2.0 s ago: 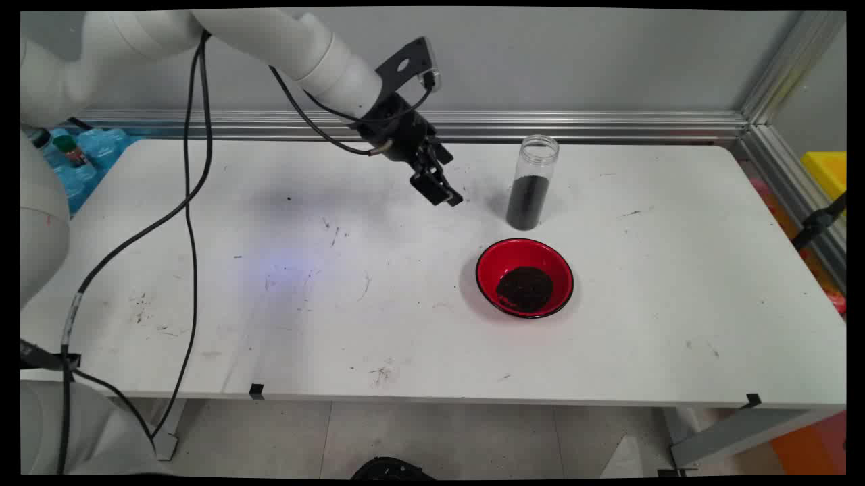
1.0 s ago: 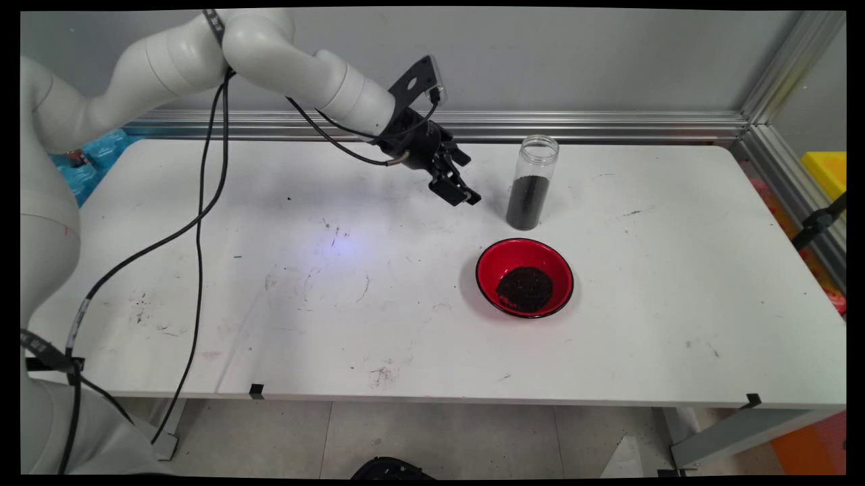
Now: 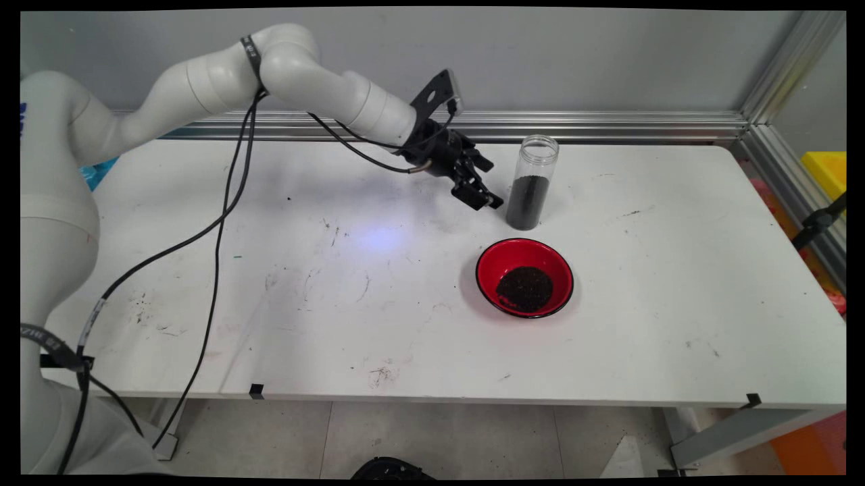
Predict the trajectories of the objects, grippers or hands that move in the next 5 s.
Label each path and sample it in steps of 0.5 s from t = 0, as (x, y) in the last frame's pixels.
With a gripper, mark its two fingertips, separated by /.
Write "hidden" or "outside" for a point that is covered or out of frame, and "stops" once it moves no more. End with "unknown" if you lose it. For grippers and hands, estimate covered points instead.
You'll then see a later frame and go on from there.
clear jar with dark grains: (531, 184) (531, 184) (531, 184) (532, 184) (533, 184) (534, 182) (532, 174) (531, 167) (531, 154) (531, 138) (524, 135)
black robot gripper: (500, 204)/(492, 166) (510, 206)/(501, 170) (516, 210)/(507, 175) (521, 211)/(514, 179) (527, 212)/(520, 182) (531, 210)/(525, 183) (529, 203)/(524, 175) (528, 195)/(523, 166) (527, 184)/(522, 154) (524, 169)/(520, 137) (515, 165)/(514, 133)

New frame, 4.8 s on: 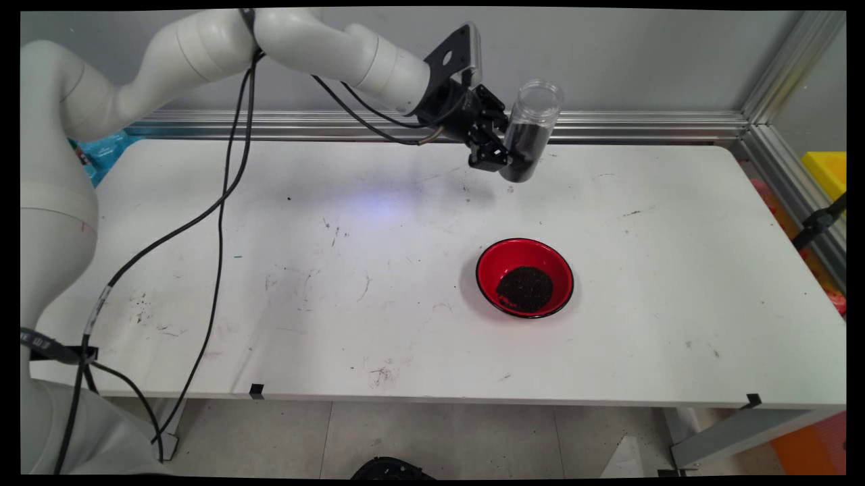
clear jar with dark grains: (528, 131) (517, 141) (514, 151) (513, 159) (516, 162) (523, 166) (527, 169) (528, 173) (524, 175) (526, 177) (534, 178)
black robot gripper: (520, 162)/(518, 130) (506, 169)/(508, 137) (501, 176)/(509, 141) (498, 180)/(511, 144) (500, 180)/(515, 146) (506, 178)/(521, 147) (511, 177)/(527, 149) (513, 177)/(531, 150) (514, 174)/(532, 151) (516, 173)/(537, 153) (524, 171)/(547, 154)

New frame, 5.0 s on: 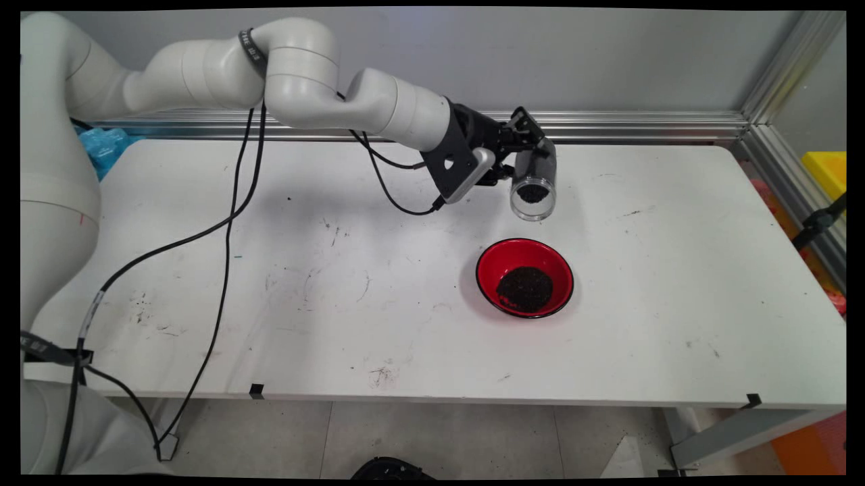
clear jar with dark grains: (534, 178) (538, 181) (542, 184) (546, 186) (548, 187) (552, 185) (558, 184) (564, 183) (570, 181) stops
black robot gripper: (524, 171)/(547, 154) (529, 171)/(552, 158) (535, 171)/(558, 161) (539, 171)/(562, 165) (543, 170)/(565, 165) (548, 166)/(569, 163) (555, 163)/(576, 162) (561, 161)/(583, 160) (568, 159)/(590, 159) (573, 156)/(596, 157) (576, 153)/(599, 157)

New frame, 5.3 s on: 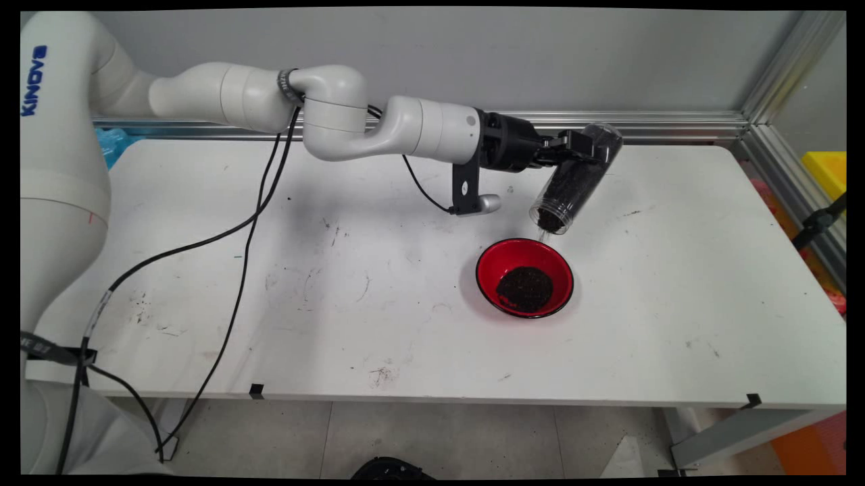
clear jar with dark grains: (577, 177) (581, 178) (581, 180) (580, 183) (577, 185) (574, 187) (573, 188) (570, 189) (568, 190) stops
black robot gripper: (578, 153)/(603, 157) (583, 153)/(606, 158) (584, 154)/(606, 160) (584, 156)/(606, 163) (582, 158)/(604, 165) (580, 160)/(601, 166) (578, 161)/(600, 168) (575, 162)/(597, 169) (572, 165)/(593, 170) (566, 167)/(588, 170) (560, 168)/(583, 169)

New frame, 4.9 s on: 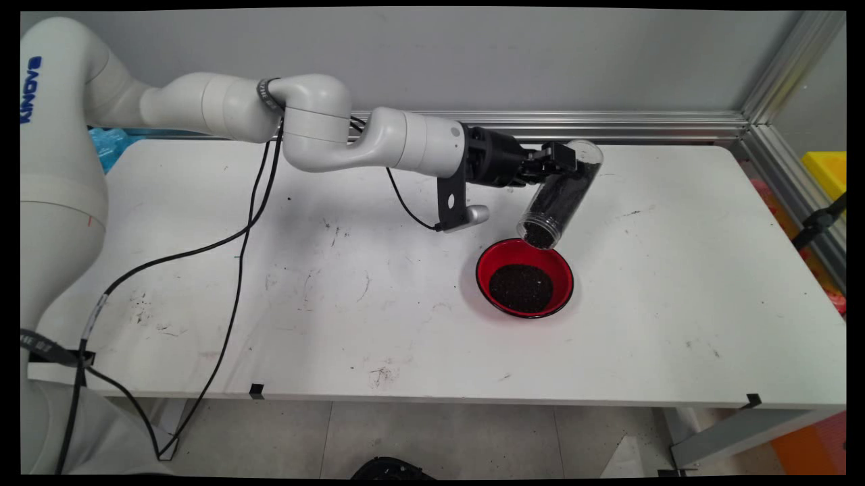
clear jar with dark grains: (561, 193) (561, 188) (560, 180) (560, 172) (562, 165) (570, 151) (578, 134) (580, 126) (574, 129) (568, 138) (561, 149)
black robot gripper: (561, 169)/(584, 170) (558, 166)/(581, 164) (551, 165)/(577, 155) (547, 162)/(576, 145) (546, 159)/(574, 136) (548, 158)/(574, 126) (554, 157)/(572, 118) (560, 154)/(567, 115) (560, 160)/(561, 122) (558, 169)/(556, 133) (553, 180)/(549, 145)

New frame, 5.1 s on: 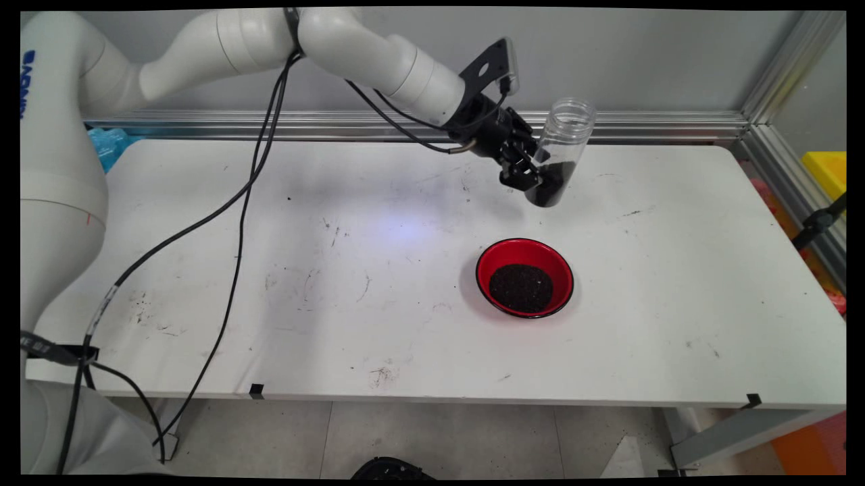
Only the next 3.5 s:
clear jar with dark grains: (558, 153) (543, 167) (531, 174) (530, 178) (529, 182) stops
black robot gripper: (550, 182)/(546, 149) (536, 193)/(532, 161) (524, 200)/(522, 169) (524, 203)/(521, 172) (523, 206)/(521, 176) stops

